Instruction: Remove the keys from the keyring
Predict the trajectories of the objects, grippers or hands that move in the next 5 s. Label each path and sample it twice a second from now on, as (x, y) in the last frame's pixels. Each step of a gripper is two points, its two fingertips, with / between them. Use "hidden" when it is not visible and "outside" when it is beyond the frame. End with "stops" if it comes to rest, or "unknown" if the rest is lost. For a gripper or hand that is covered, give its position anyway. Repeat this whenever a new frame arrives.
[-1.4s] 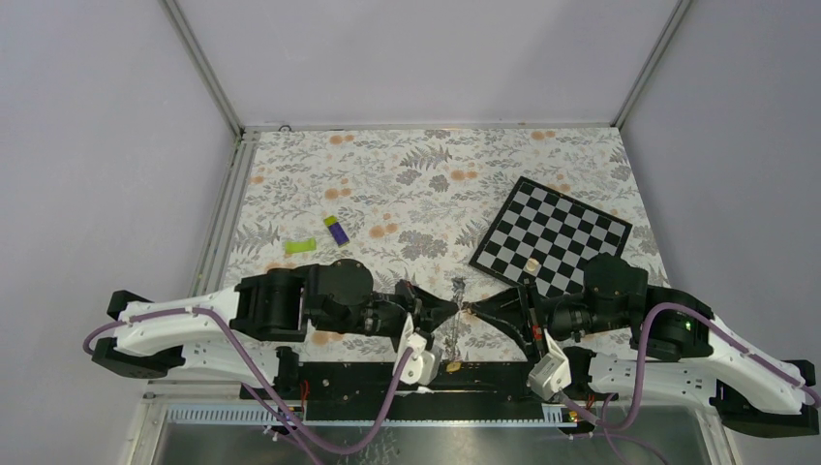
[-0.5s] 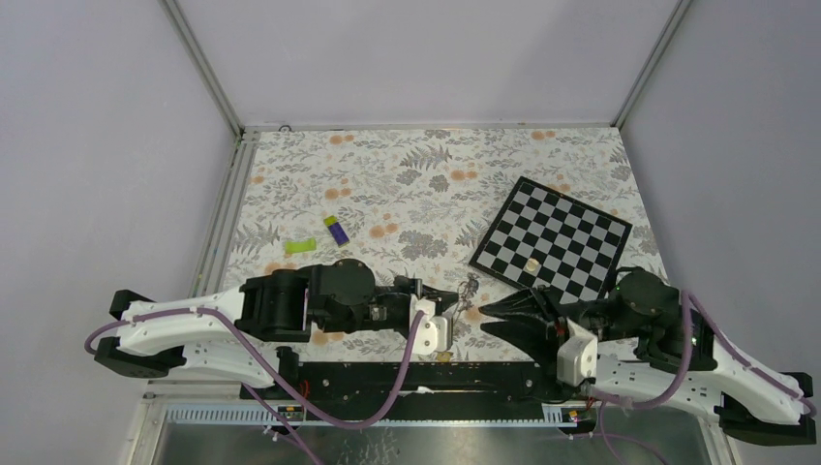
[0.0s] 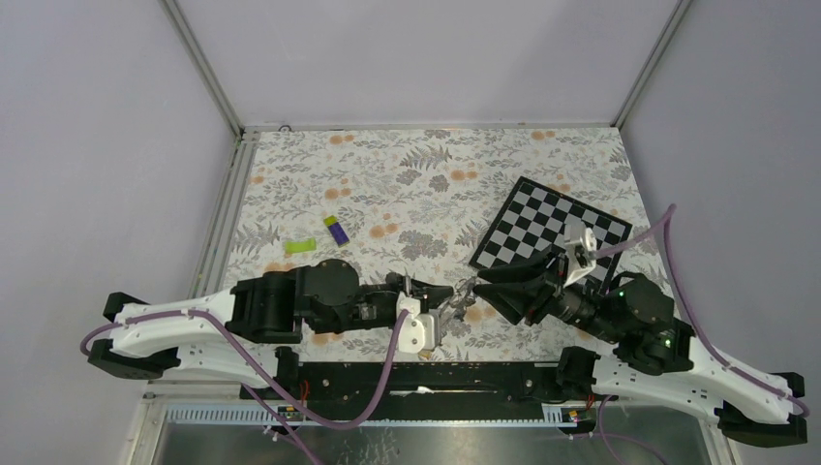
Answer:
robot's right gripper: (470, 285)/(475, 271) (468, 286)/(470, 278) (470, 298)/(471, 281) (469, 302)/(473, 278) (458, 297)/(462, 278) (455, 290)/(456, 284) (455, 287)/(455, 287) (455, 294)/(455, 294) (461, 296)/(461, 296) stops

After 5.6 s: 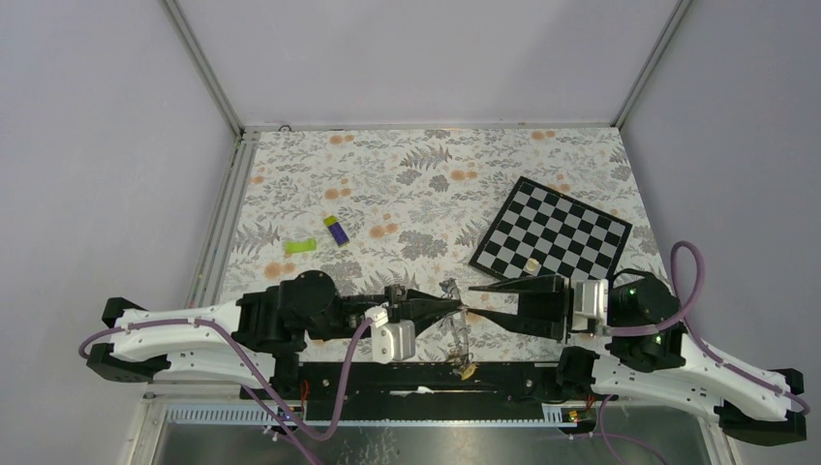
large metal keyring with keys: (458, 325) (449, 336) (439, 346) (430, 357) (431, 357) (432, 356) (436, 356) (434, 355) (432, 355) (438, 355) (440, 352)
robot's left gripper: (463, 308)/(463, 308) (438, 318)/(438, 318) (433, 343)/(433, 343) (435, 345)/(435, 345) (437, 346)/(437, 346) (437, 345)/(437, 345) (439, 344)/(439, 344) stops
robot's right gripper: (465, 307)/(467, 287) (474, 307)/(475, 279) (449, 339)/(445, 311) (448, 353)/(440, 327) (440, 353)/(433, 330) (443, 359)/(435, 341) (447, 359)/(440, 344) (443, 360)/(436, 346) (439, 357)/(435, 348) (444, 353)/(443, 351) (451, 349)/(450, 348)

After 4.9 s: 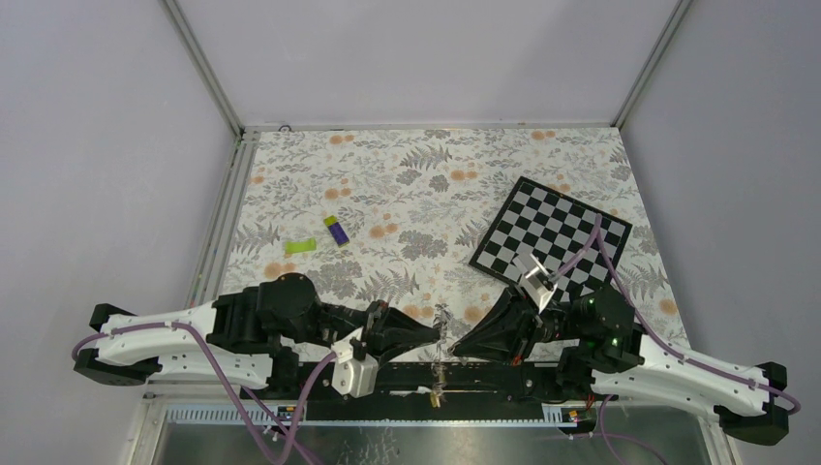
large metal keyring with keys: (440, 352) (438, 355) (439, 349) (440, 345) (440, 342) (440, 340) (451, 343) (451, 346) (454, 342) (454, 336) (451, 323)
robot's left gripper: (441, 339)/(441, 339) (442, 340)/(442, 340) (445, 335)/(445, 335) (447, 330)/(447, 330) (446, 328)/(446, 328) (447, 325)/(447, 325) (452, 326)/(452, 326) (456, 330)/(456, 330) (459, 328)/(459, 328) (455, 316)/(455, 316) (452, 302)/(452, 302)
robot's right gripper: (451, 349)/(450, 347) (455, 341)/(455, 339) (457, 340)/(457, 338) (459, 342)/(459, 340) (460, 343)/(459, 341) (455, 344)/(455, 342) (453, 344)/(452, 342) (451, 343)/(450, 341) (447, 346)/(445, 336) (441, 342)/(440, 329) (445, 343)/(442, 315)

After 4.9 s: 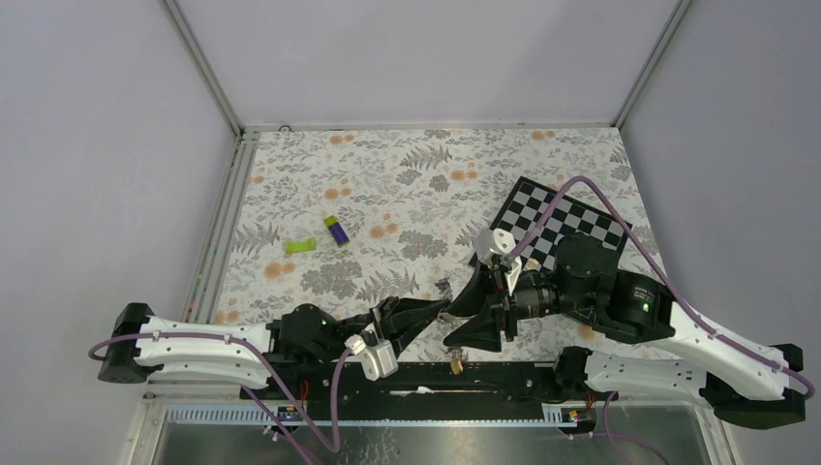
large metal keyring with keys: (450, 324) (455, 317) (453, 308) (452, 305) (447, 301) (449, 298) (446, 292) (443, 287) (443, 312) (446, 351) (448, 350)
robot's left gripper: (452, 304)/(452, 304) (455, 296)/(455, 296) (451, 287)/(451, 287) (450, 286)/(450, 286) (443, 282)/(443, 282) (447, 279)/(447, 279) (446, 277)/(446, 277) (446, 276)/(446, 276) (441, 293)/(441, 293) (443, 331)/(443, 331) (446, 333)/(446, 333)
robot's right gripper: (442, 341)/(440, 317) (448, 348)/(444, 312) (463, 347)/(459, 306) (469, 331)/(469, 294) (450, 304)/(454, 286) (446, 284)/(447, 282) (445, 288)/(448, 281) (443, 291)/(449, 280) (467, 307)/(471, 275) (450, 328)/(447, 308) (449, 339)/(445, 321)

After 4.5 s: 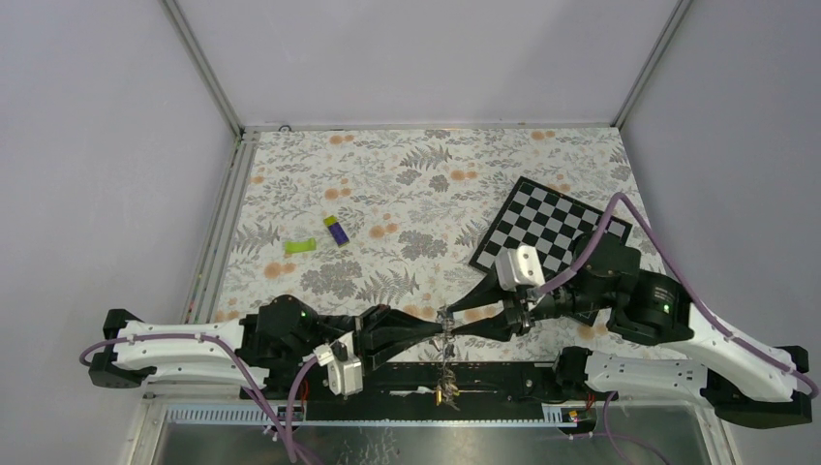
large metal keyring with keys: (446, 353) (448, 350) (449, 347) (450, 344) (451, 340) (451, 336) (448, 332) (444, 325) (450, 317) (455, 310) (454, 310)
robot's left gripper: (443, 332)/(443, 332) (446, 333)/(446, 333) (448, 330)/(448, 330) (448, 328)/(448, 328) (449, 327)/(449, 327) (448, 320)/(448, 320) (447, 315)/(448, 316) (435, 299)/(438, 312) (429, 294)/(433, 311) (439, 286)/(445, 307) (443, 287)/(449, 305)
robot's right gripper: (449, 330)/(446, 309) (449, 339)/(445, 322) (450, 337)/(447, 325) (448, 334)/(446, 321) (447, 329)/(445, 320) (444, 313)/(444, 313) (445, 309)/(445, 309) (449, 304)/(449, 304) (454, 297)/(454, 297) (455, 288)/(455, 288) (455, 288)/(455, 288)

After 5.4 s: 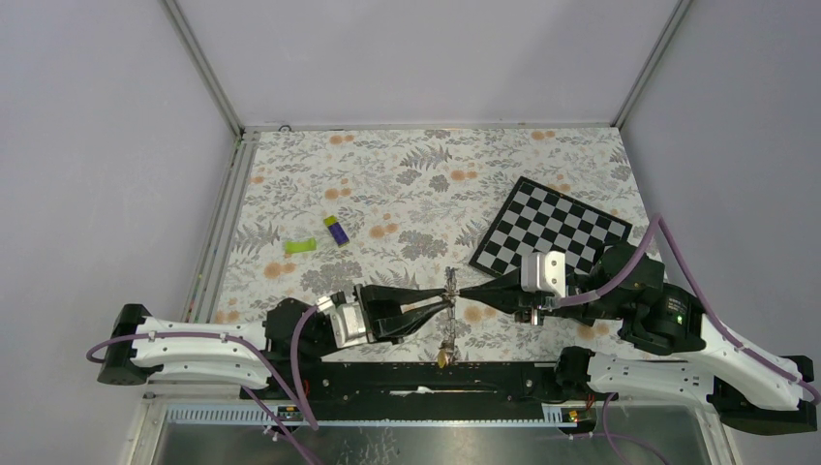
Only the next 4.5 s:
robot's right gripper: (456, 291)/(456, 291) (459, 291)/(459, 291) (462, 289)/(462, 289) (458, 287)/(458, 287) (455, 286)/(455, 286) (463, 291)/(463, 291) (470, 293)/(470, 289) (474, 295)/(476, 282) (456, 303)/(458, 291) (453, 299)/(455, 287)

